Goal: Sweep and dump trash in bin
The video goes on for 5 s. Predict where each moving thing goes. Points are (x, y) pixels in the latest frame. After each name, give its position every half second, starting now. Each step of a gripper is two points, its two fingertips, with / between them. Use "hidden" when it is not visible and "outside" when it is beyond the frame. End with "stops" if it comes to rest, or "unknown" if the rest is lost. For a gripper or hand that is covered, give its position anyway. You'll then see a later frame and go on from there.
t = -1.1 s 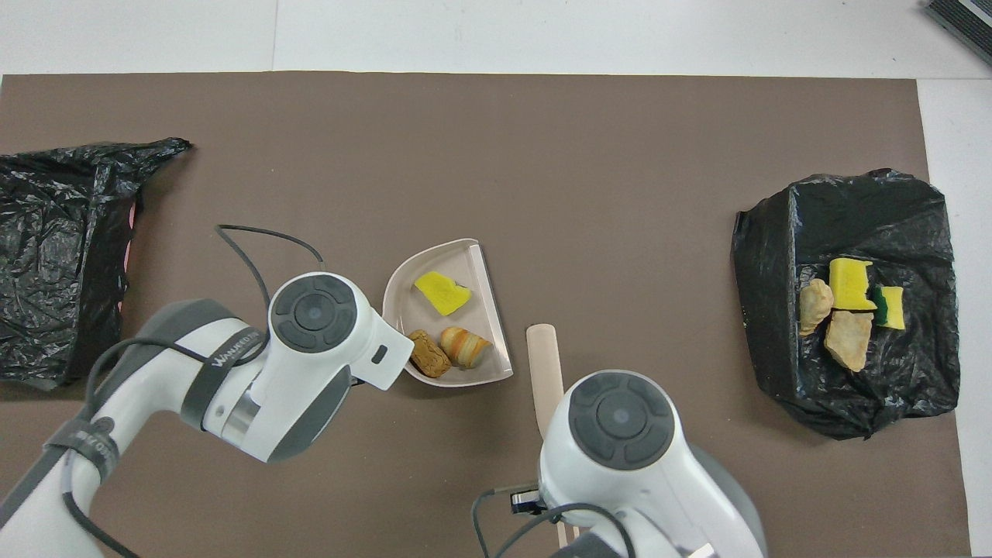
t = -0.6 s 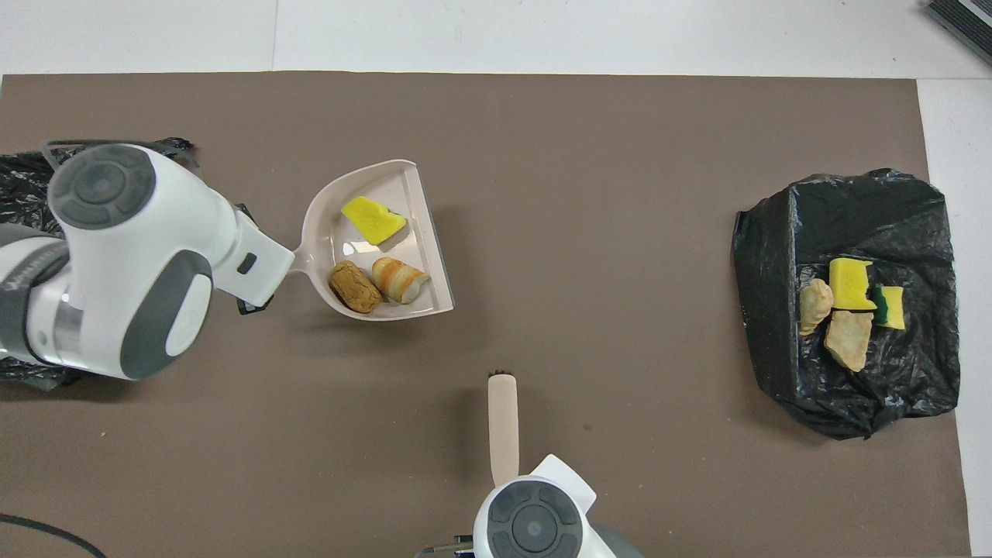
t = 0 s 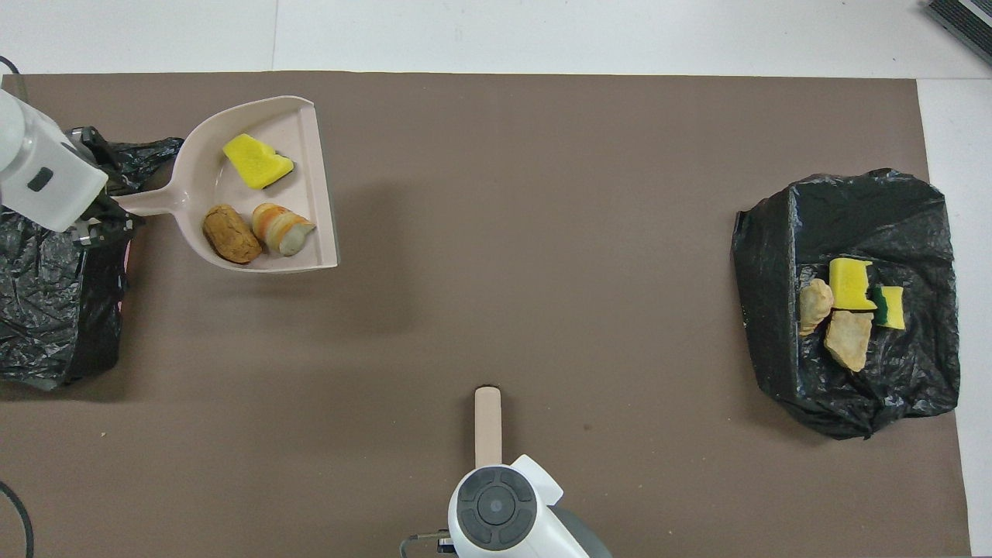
beige dustpan: (245, 188) (113, 217) (15, 243) (6, 219) hidden hidden hidden hidden hidden (144, 235) (261, 240)
beige hand brush: (490, 485) (498, 460) stops
yellow sponge piece: (257, 160) (139, 186) (17, 209) hidden hidden hidden hidden (2, 226) hidden hidden hidden
brown nugget: (231, 234) (99, 257) hidden hidden hidden (4, 257) (57, 239) (54, 245) hidden hidden hidden
orange striped bread roll: (282, 229) (151, 257) (20, 281) hidden (0, 287) (11, 281) (11, 281) (11, 281) (11, 281) hidden hidden
robot's left gripper: (130, 219)/(128, 196) outside outside outside outside outside outside outside outside (17, 273)/(9, 250) (167, 292)/(150, 276)
robot's right gripper: (501, 548)/(482, 548) (508, 519)/(491, 519) (518, 510)/(487, 510) (567, 446)/(506, 443) (609, 390)/(541, 384) (668, 335)/(594, 329) (790, 281)/(711, 282) (896, 283)/(810, 282) (943, 293)/(856, 287) stops

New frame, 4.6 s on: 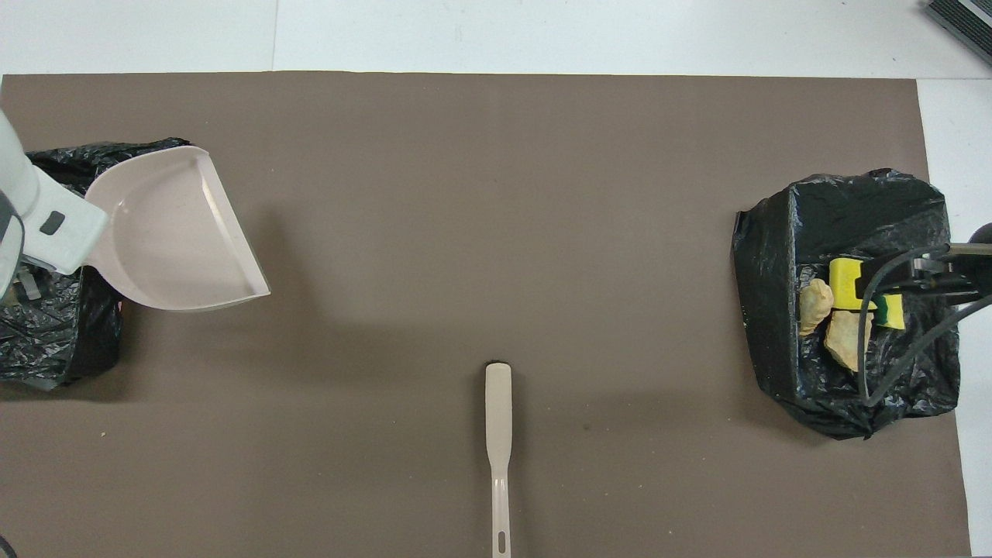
beige dustpan: (158, 236) (274, 240) (389, 245) (461, 229) (491, 226) stops
robot's left gripper: (34, 278)/(25, 255) (188, 295)/(170, 279) (348, 313)/(329, 304) (448, 297)/(428, 293) (503, 289)/(473, 287) (445, 232)/(381, 231) (311, 189)/(245, 184) (187, 182)/(120, 176) (147, 200)/(73, 195) (109, 236)/(27, 228) (103, 255)/(20, 246)

